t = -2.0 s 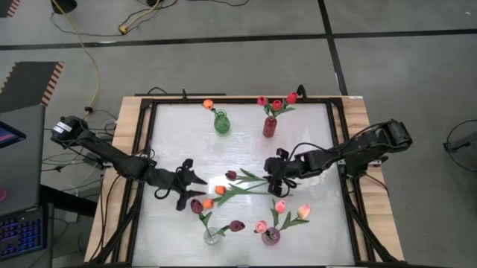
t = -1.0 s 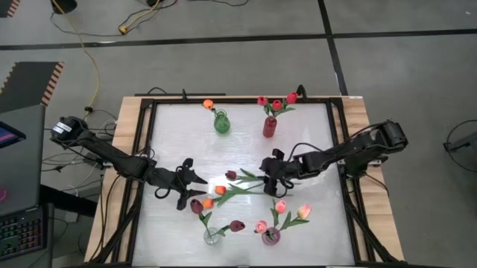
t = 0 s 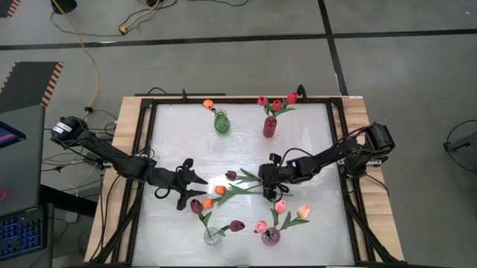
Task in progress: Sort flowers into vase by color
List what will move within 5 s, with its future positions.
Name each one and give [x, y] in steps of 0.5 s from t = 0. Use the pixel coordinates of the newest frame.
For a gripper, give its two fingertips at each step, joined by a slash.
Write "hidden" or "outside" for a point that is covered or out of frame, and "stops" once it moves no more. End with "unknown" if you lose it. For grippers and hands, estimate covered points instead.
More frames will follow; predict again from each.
dark purple tulip: [258, 178] [258, 178] [258, 177] [254, 167] [250, 160] [247, 154] [246, 152] [246, 151] [244, 153] stops
robot's left gripper: [208, 185]/[207, 193] [208, 185]/[207, 193] [208, 184]/[207, 193] [210, 184]/[209, 193] [213, 174]/[212, 184] [214, 158]/[214, 167] [231, 154]/[231, 164] [245, 153]/[245, 163] [244, 151]/[246, 160] stops
robot's right gripper: [259, 181]/[260, 175] [263, 181]/[264, 176] [263, 179]/[263, 178] [259, 172]/[259, 172] [254, 160]/[254, 160] [249, 155]/[249, 155] [247, 156]/[247, 155] [247, 153]/[247, 152] [247, 152]/[247, 152] [247, 157]/[247, 156] [247, 157]/[247, 156]

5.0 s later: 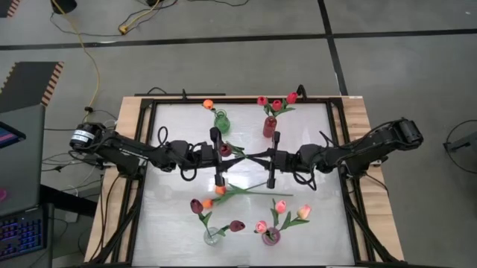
dark purple tulip: [244, 156] [245, 157] [228, 161] [199, 166] [177, 177] [177, 211] [183, 218] [185, 219] [188, 219] [193, 221] [198, 229]
robot's left gripper: [244, 150]/[245, 157] [245, 156]/[245, 157] [241, 156]/[241, 156] [208, 153]/[208, 153] [177, 175]/[177, 175] [179, 210]/[179, 210] [186, 225]/[185, 225] [187, 219]/[187, 219] [188, 220]/[188, 220] [195, 222]/[194, 223] [196, 219]/[193, 229]
robot's right gripper: [247, 157]/[247, 156] [247, 157]/[247, 155] [247, 159]/[250, 148] [248, 163]/[250, 152] [249, 165]/[251, 154] stops

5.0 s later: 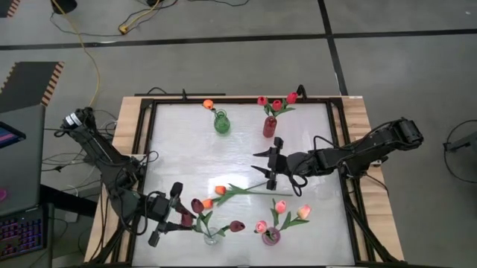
orange tulip: [249, 191] [249, 191] [249, 191] [249, 191] [249, 191] [249, 191] [249, 191] [249, 190] [247, 190] [240, 181] [233, 173]
robot's left gripper: [196, 219]/[193, 229] [189, 220]/[184, 230] [185, 201]/[183, 210] [189, 190]/[189, 198] stops
robot's right gripper: [252, 166]/[254, 155] [252, 166]/[254, 155] [257, 172]/[258, 161] [263, 187]/[264, 177] [261, 199]/[261, 189] [259, 195]/[260, 189] [259, 193]/[259, 189] [259, 192]/[259, 191] [258, 192]/[258, 191] [251, 191]/[251, 191] [243, 179]/[243, 178]

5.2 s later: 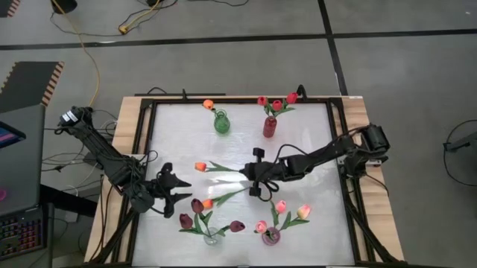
orange tulip: [230, 170] [221, 157] [213, 150] [206, 139] [205, 139] [204, 141] [204, 140] [203, 139] [204, 130] [204, 120] [211, 109]
robot's left gripper: [192, 187]/[192, 195] [192, 181]/[194, 188] [197, 164]/[200, 171] [204, 148]/[207, 156] [203, 137]/[207, 145] [207, 136]/[210, 145] [208, 140]/[208, 140] [208, 140]/[208, 140] [208, 129]/[208, 129] [208, 117]/[208, 118] [216, 108]/[216, 109]
robot's right gripper: [241, 173]/[241, 172] [232, 161]/[232, 161] [225, 154]/[225, 154] [218, 144]/[218, 143] [216, 142]/[216, 142] [215, 144]/[216, 143] [215, 145]/[216, 142] [217, 141]/[221, 132] [232, 133]/[238, 123] [258, 141]/[261, 131] [269, 149]/[272, 141]

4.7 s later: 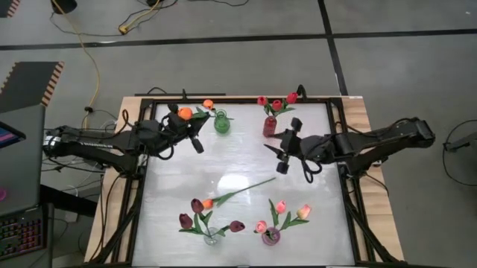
orange tulip: [205, 115] [215, 105] [217, 99] [216, 98] [216, 99] [221, 105] [227, 111] stops
robot's left gripper: [209, 114]/[210, 114] [219, 104]/[220, 105] [221, 98]/[221, 99] [217, 97]/[217, 97] [216, 97]/[217, 98] [215, 95]/[218, 98] [211, 92]/[217, 99] [198, 90]/[204, 99] [187, 115]/[191, 124] [195, 139]/[197, 147] [200, 147]/[202, 155]
robot's right gripper: [265, 144]/[268, 135] [270, 152]/[273, 144] [272, 156]/[275, 148] [272, 156]/[275, 149] [272, 156]/[275, 149] [272, 156]/[275, 149] [272, 156]/[275, 149] [270, 167]/[272, 159] [260, 180]/[261, 172] [249, 190]/[249, 182] [235, 197]/[234, 189]

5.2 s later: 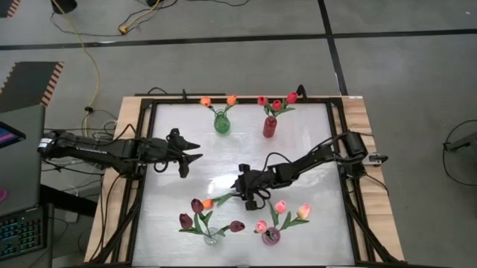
orange tulip: [235, 194] [235, 194] [235, 194] [234, 192] [232, 189] [232, 174] [234, 150] [235, 135] stops
robot's left gripper: [200, 147]/[203, 155] [200, 147]/[203, 154] [200, 147]/[203, 155] [200, 147]/[203, 155] [201, 147]/[204, 154] [202, 141]/[204, 149] [187, 130]/[189, 138] [189, 130]/[190, 138] [207, 129]/[209, 138] [221, 129]/[223, 139] [228, 127]/[230, 137]
robot's right gripper: [233, 197]/[232, 189] [235, 197]/[234, 190] [234, 198]/[233, 190] [233, 196]/[233, 192] [233, 194]/[233, 193] [230, 175]/[230, 174] [236, 150]/[236, 149] [235, 134]/[235, 133] stops

